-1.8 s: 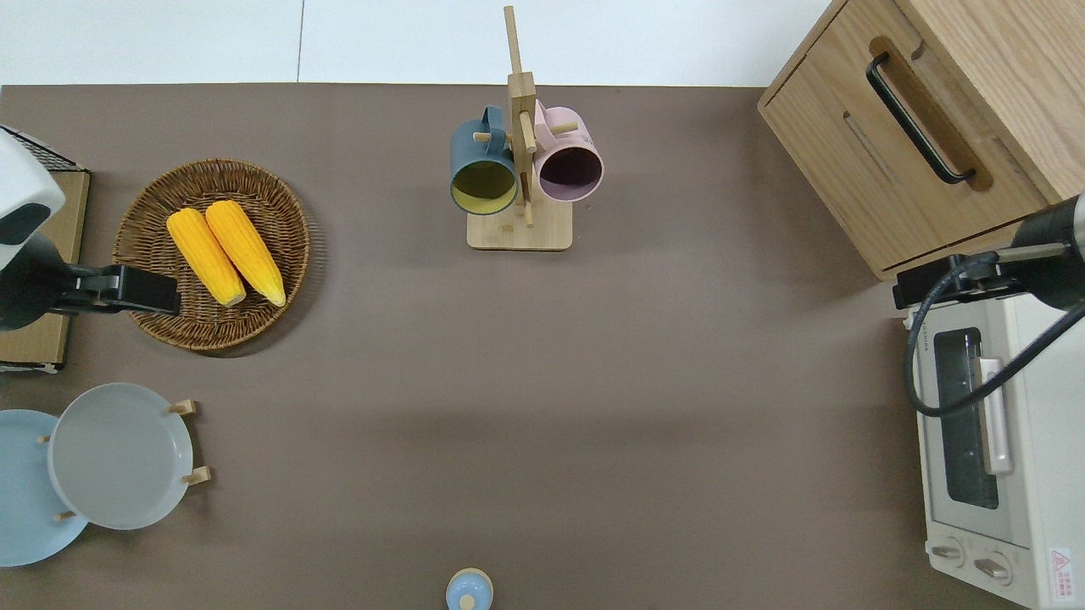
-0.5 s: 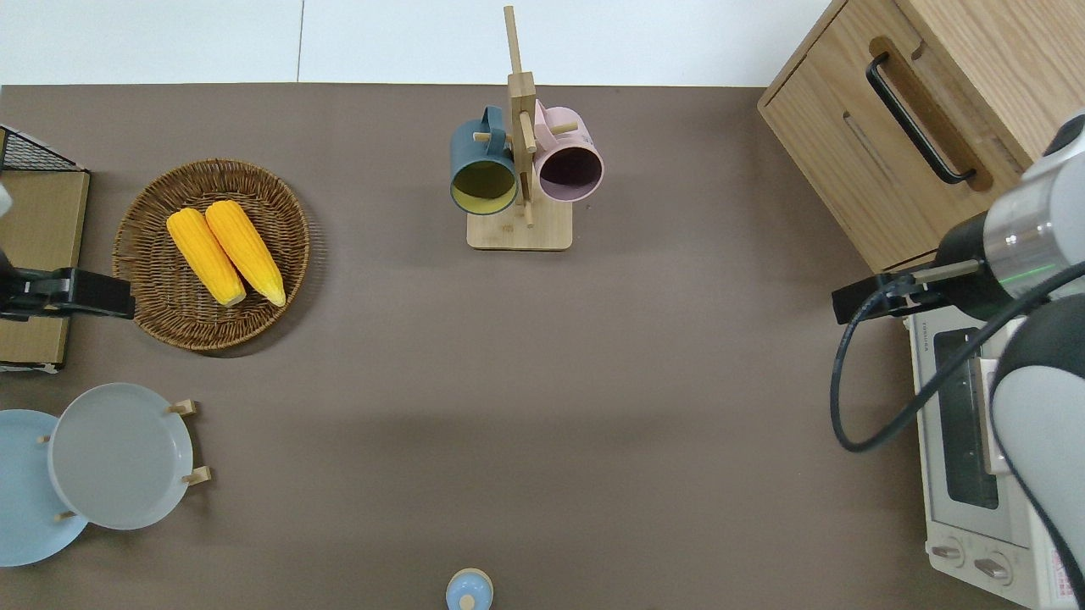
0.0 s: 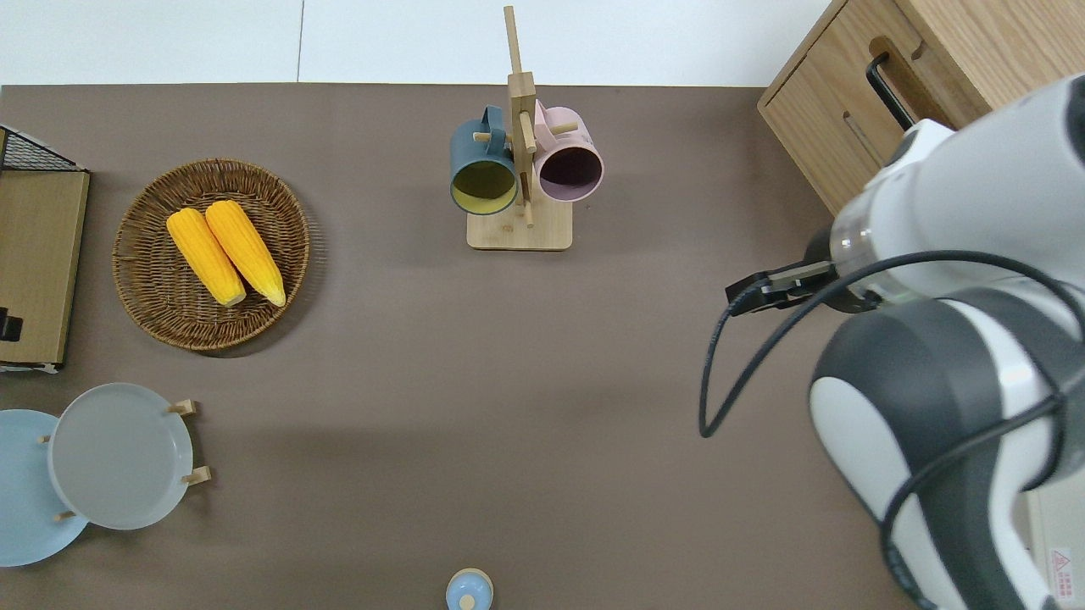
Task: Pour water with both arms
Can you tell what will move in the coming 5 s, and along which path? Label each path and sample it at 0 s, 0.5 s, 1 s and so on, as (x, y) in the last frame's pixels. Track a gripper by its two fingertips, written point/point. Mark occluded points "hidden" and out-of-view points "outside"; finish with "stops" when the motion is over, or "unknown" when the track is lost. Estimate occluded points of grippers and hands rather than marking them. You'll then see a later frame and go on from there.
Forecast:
pink mug: (568, 156) (568, 156) (568, 156) (568, 156) (568, 156) (568, 156) (565, 150) (567, 150) (570, 151) (573, 152) (593, 152)
right gripper: (731, 305)/(726, 290) (643, 282)/(637, 267) (597, 255)/(591, 241) (583, 234)/(577, 219) (577, 207)/(580, 208) (572, 178)/(586, 199) (568, 169)/(587, 192) (571, 169)/(589, 192) (574, 170)/(592, 193) (578, 171)/(595, 193) (601, 169)/(619, 191)

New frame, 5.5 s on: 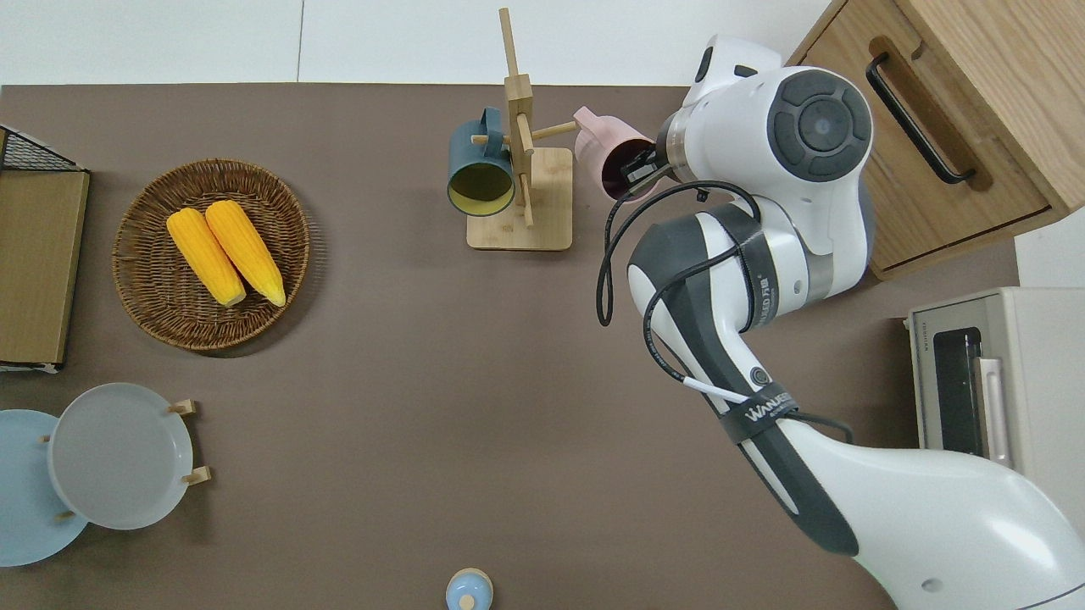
pink mug: (614, 152) (649, 142) (679, 160) (675, 228) (609, 327) (508, 358) (419, 384) stops
white bottle with clear base: hidden hidden hidden hidden hidden hidden (54, 320) (147, 355) (217, 383) (271, 407) (324, 431)
left gripper: outside outside outside outside outside outside (90, 364)/(114, 325) (178, 400)/(206, 364) (239, 429)/(270, 394) (284, 456)/(321, 423) (330, 484)/(371, 451)
right gripper: (624, 166)/(643, 190) (661, 155)/(677, 181) (692, 172)/(708, 197) (686, 233)/(703, 251) (612, 312)/(637, 312) (507, 345)/(525, 335) (413, 375)/(424, 356) (403, 377)/(409, 355) (412, 369)/(421, 341) (539, 345)/(543, 313) (716, 315)/(712, 280)

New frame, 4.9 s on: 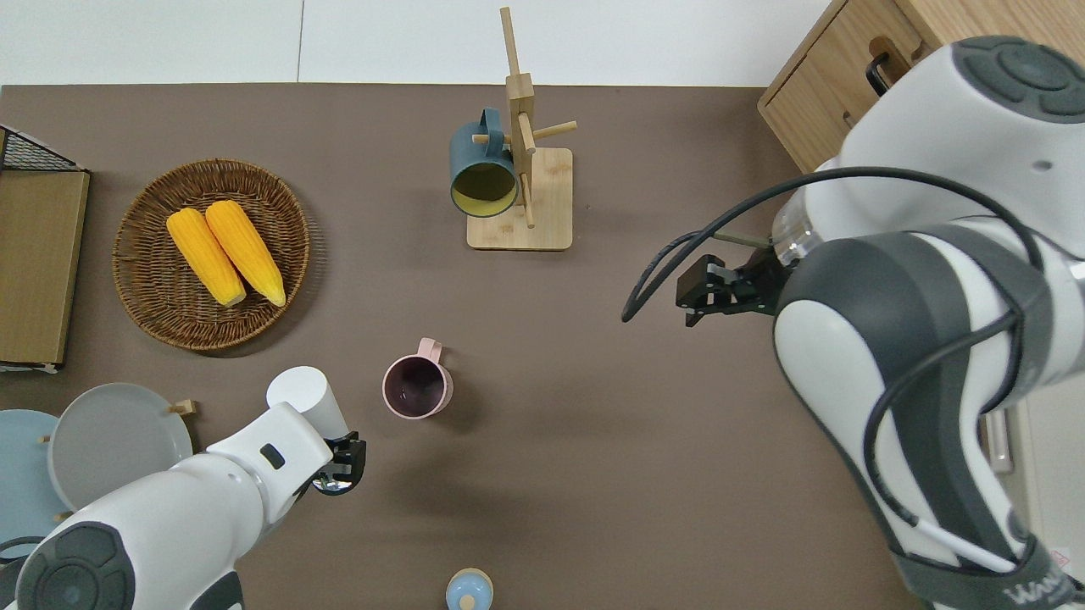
white bottle with clear base: (315, 427) (372, 454) (394, 459) (398, 455) (400, 450) (396, 445) stops
left gripper: (322, 480)/(363, 447) (374, 506)/(417, 478) (393, 504)/(438, 483) (390, 487)/(440, 474) (382, 469)/(438, 464) (376, 459)/(433, 457) stops
right gripper: (685, 320)/(681, 285) (834, 283)/(829, 254) (867, 267)/(863, 241) (872, 260)/(871, 236) (880, 253)/(881, 230) (889, 251)/(892, 229) stops

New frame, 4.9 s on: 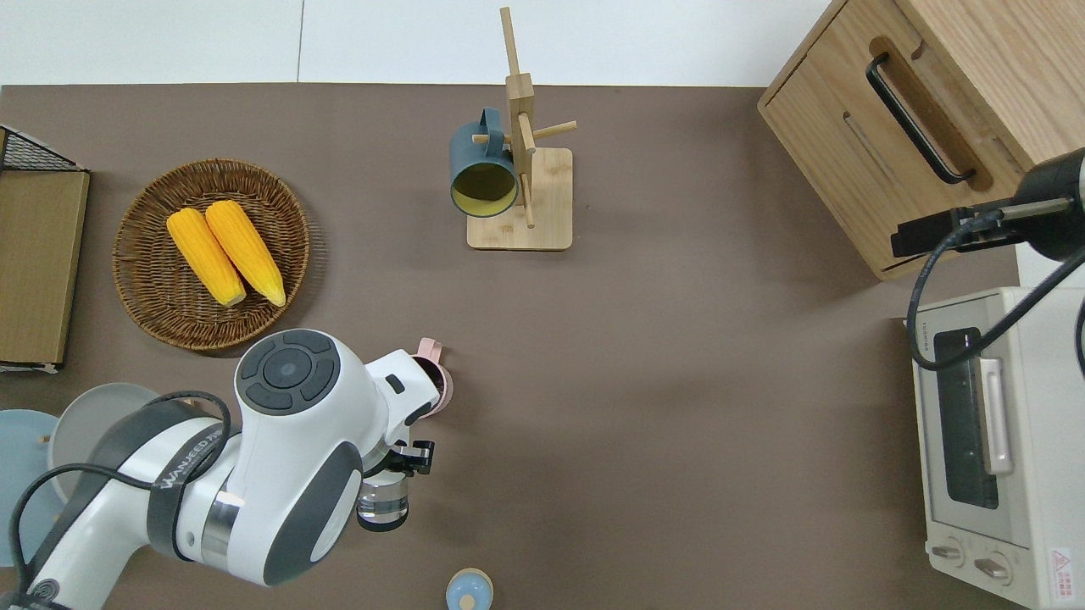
white bottle with clear base: (393, 446) (386, 445) (376, 442) (335, 416) (229, 354) (112, 290) (47, 251) hidden hidden hidden hidden
left gripper: (373, 457)/(431, 456) (371, 466)/(428, 459) (366, 471)/(422, 458) (328, 449)/(380, 428) (237, 391)/(276, 359) (132, 327)/(163, 291) (71, 290)/(98, 251) outside outside outside outside

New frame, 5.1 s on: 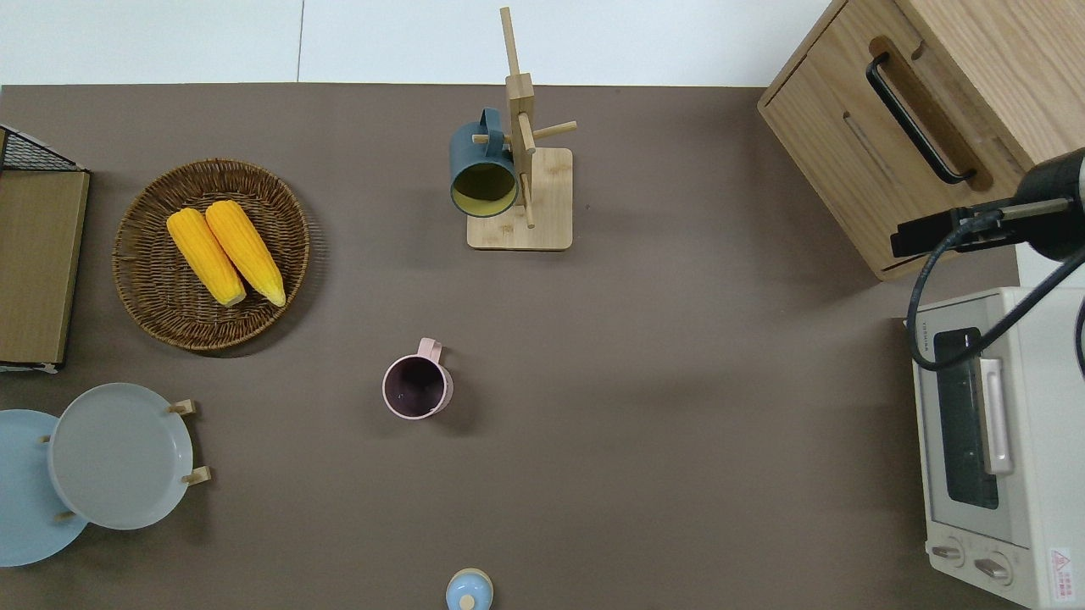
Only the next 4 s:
left gripper: outside outside outside outside outside outside outside (17, 295)/(0, 281) (101, 296)/(89, 280)

